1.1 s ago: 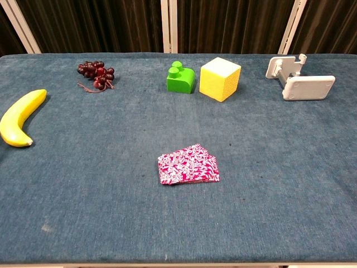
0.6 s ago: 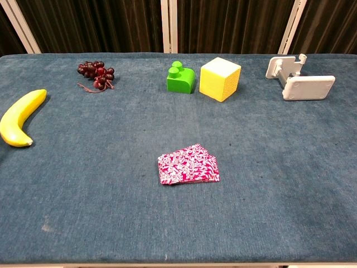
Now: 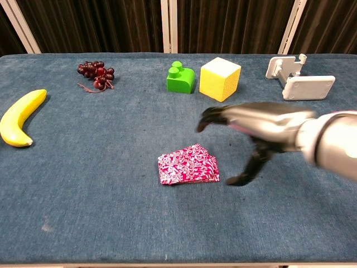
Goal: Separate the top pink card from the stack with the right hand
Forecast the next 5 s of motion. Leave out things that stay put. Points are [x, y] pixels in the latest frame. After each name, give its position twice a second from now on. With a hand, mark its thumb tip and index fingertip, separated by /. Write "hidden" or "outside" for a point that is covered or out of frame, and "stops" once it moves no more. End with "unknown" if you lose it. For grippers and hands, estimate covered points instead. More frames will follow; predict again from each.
pink patterned card: [186, 164] [186, 164] [186, 164] [188, 161] [201, 139] [236, 125] [239, 131] stops
right hand: [228, 182]/[199, 130] [193, 186]/[173, 147] [194, 183]/[177, 149] [195, 177]/[183, 147] [208, 155]/[198, 125] [242, 136]/[233, 113] [247, 144]/[235, 121] [248, 140]/[230, 112] [212, 179]/[192, 140] [195, 183]/[182, 149] [193, 183]/[182, 153]

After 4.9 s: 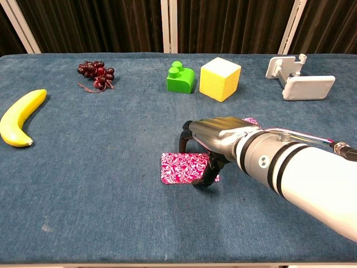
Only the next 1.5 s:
pink patterned card: [190, 168] [187, 168] [195, 153] [248, 152]
right hand: [194, 183]/[182, 152] [191, 182]/[180, 153] [203, 168]/[190, 138] [260, 167]/[242, 137]

